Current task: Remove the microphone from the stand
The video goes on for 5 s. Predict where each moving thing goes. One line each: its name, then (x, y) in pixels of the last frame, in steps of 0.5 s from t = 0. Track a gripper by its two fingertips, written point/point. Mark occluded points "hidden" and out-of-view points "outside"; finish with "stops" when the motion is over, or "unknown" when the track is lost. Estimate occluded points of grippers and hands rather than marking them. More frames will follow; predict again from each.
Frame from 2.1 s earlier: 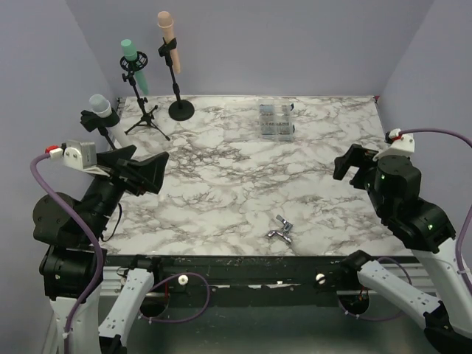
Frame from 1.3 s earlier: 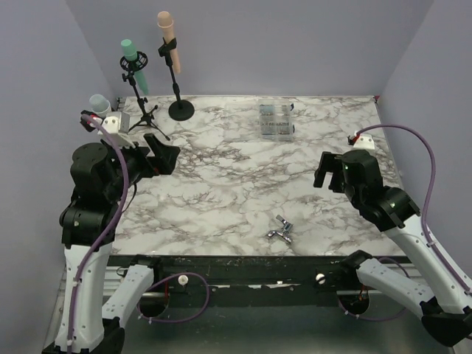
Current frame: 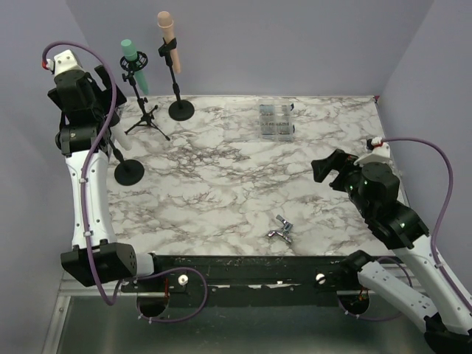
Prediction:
white microphone: (111, 120) (111, 120) (116, 121) (149, 126) (203, 139) (227, 156) (230, 159) (230, 159) (230, 159) (232, 156) (235, 150)
black round-base stand with ring clip: (117, 150) (117, 150) (122, 150) (152, 154) (200, 162) (223, 176) (225, 179) (225, 179) (225, 179) (226, 177) (228, 173)
robot's left gripper: (84, 104)/(113, 89) (93, 103)/(110, 95) (97, 103)/(111, 97) (133, 105)/(147, 101) (196, 114)/(210, 115) (222, 128)/(236, 132) (222, 126)/(246, 136) (185, 118)/(217, 130) (156, 118)/(191, 122) stops
robot's right gripper: (314, 161)/(340, 167) (310, 163)/(335, 168) (309, 163)/(334, 168) (299, 167)/(323, 172) (288, 170)/(311, 176) (273, 174)/(296, 180) (259, 175)/(284, 177) (238, 169)/(265, 163) (211, 152)/(240, 143) (215, 142)/(233, 137) (220, 137)/(236, 130)

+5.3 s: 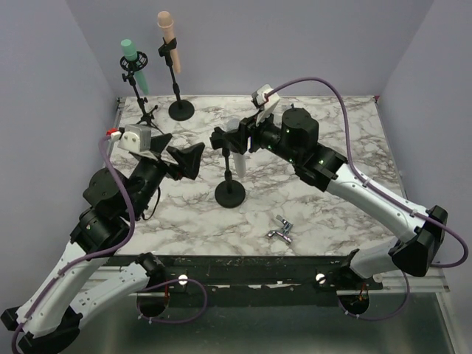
white microphone: (237, 145) (234, 147) (232, 146) (231, 146) (232, 147) (232, 146) (235, 120) (274, 96) (306, 124) (325, 151) (334, 169)
robot's left gripper: (173, 134)/(204, 142) (198, 144)/(219, 162) (209, 134)/(223, 156) (214, 135)/(223, 157) (217, 139)/(221, 148) (216, 140)/(219, 147) (217, 140)/(221, 149) (216, 138)/(221, 148) (215, 135)/(221, 146) (211, 131)/(224, 151) (191, 112)/(213, 128)
robot's right gripper: (224, 134)/(236, 125) (222, 141)/(230, 129) (219, 142)/(225, 129) (219, 141)/(225, 128) (218, 142)/(224, 129) (218, 139)/(225, 128) (219, 112)/(228, 100) (262, 80)/(275, 70) (302, 100)/(319, 101) (330, 131)/(342, 138) (349, 159)/(352, 171)

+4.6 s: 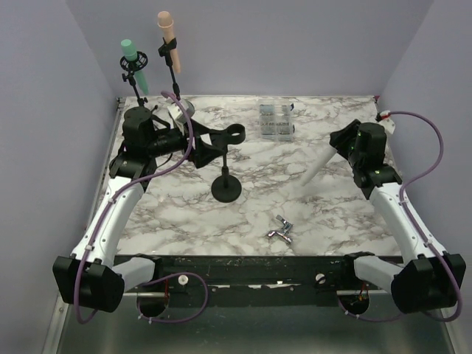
white microphone: (328, 155) (335, 172) (339, 148) (339, 150) (339, 149) (337, 145) stops
robot's left gripper: (211, 130)/(224, 150) (180, 95)/(206, 110) (161, 106)/(191, 113) (156, 104)/(186, 109) (154, 104)/(184, 109) (153, 105)/(183, 108) (154, 105)/(183, 108) (163, 105)/(190, 109) (170, 106)/(196, 111) stops
robot's right gripper: (336, 135)/(346, 143) (353, 160)/(354, 173) (361, 143)/(358, 155) (358, 145)/(357, 157) (358, 142)/(357, 156) (359, 139)/(357, 156) (357, 139)/(358, 161) (292, 131)/(304, 145) (242, 135)/(250, 141) (232, 133)/(241, 141) (233, 129)/(241, 138)

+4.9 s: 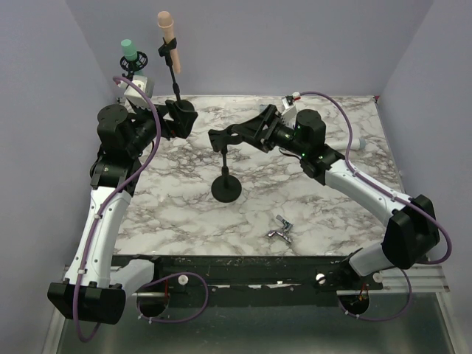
black round-base stand with ring clip: (226, 165) (226, 165) (226, 165) (226, 165) (226, 174) (226, 174) (226, 174) (226, 174) (225, 174) (208, 170) (147, 163)
robot's left gripper: (171, 107)/(197, 112) (171, 107)/(197, 112) (172, 107)/(197, 112) (172, 107)/(197, 112) (172, 107)/(197, 112) (173, 108)/(198, 113) (208, 120)/(229, 136) (224, 135)/(242, 152) (217, 153)/(229, 162) (200, 152)/(212, 159) (131, 149)/(146, 147)
robot's right gripper: (233, 129)/(242, 138) (235, 129)/(241, 137) (238, 131)/(243, 138) (236, 131)/(240, 138) (231, 148)/(238, 155) (227, 147)/(240, 155) (236, 139)/(255, 140) (268, 173)/(288, 168) (283, 175)/(304, 171) (288, 180)/(310, 176) (286, 182)/(308, 179)

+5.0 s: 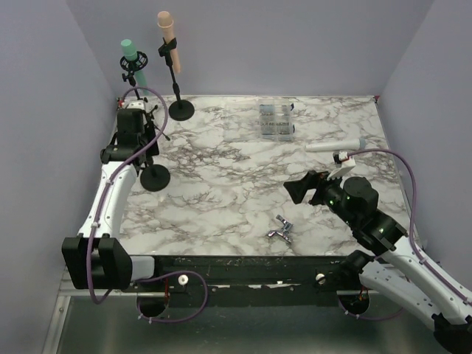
black round-base stand with ring clip: (149, 163) (123, 168) (121, 168) (120, 168) (120, 167) (120, 164) (121, 162) (122, 162) stops
robot's left gripper: (138, 148)/(152, 146) (104, 157)/(117, 150) (98, 159)/(123, 147) (94, 121)/(122, 107) (109, 94)/(134, 86) (120, 98)/(141, 91) (121, 86)/(140, 79) (123, 88)/(143, 81) (114, 82)/(138, 74) (113, 74)/(136, 65) (123, 85)/(136, 80)
robot's right gripper: (286, 182)/(308, 179) (285, 183)/(307, 179) (283, 184)/(306, 180) (281, 185)/(304, 182) (277, 185)/(300, 183) (273, 184)/(296, 182) (271, 181)/(294, 179) stops

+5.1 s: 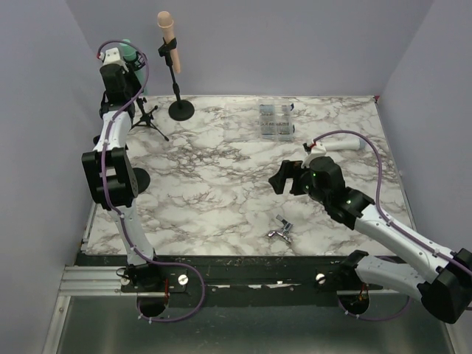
green microphone: (133, 65) (133, 72) (160, 90) (191, 113) (214, 130) (214, 130) (214, 130) (214, 130) (214, 130) (219, 125) (235, 108)
black tripod stand with shock mount: (141, 100) (142, 105) (166, 123) (191, 146) (207, 164) stops
robot's left gripper: (126, 84)/(134, 81) (129, 93)/(138, 90) (155, 110)/(165, 108) (188, 138)/(198, 139) (202, 153)/(213, 155) (193, 156)/(216, 166) (152, 109)/(185, 114) (151, 122)/(183, 126) stops
robot's right gripper: (271, 179)/(294, 176) (273, 178)/(296, 176) (276, 179)/(299, 176) (275, 184)/(297, 182) (271, 181)/(293, 179) (256, 163)/(277, 158) (226, 132)/(248, 127) (208, 118)/(230, 111) (200, 126)/(219, 119) (204, 123)/(218, 118) (209, 104)/(223, 99)

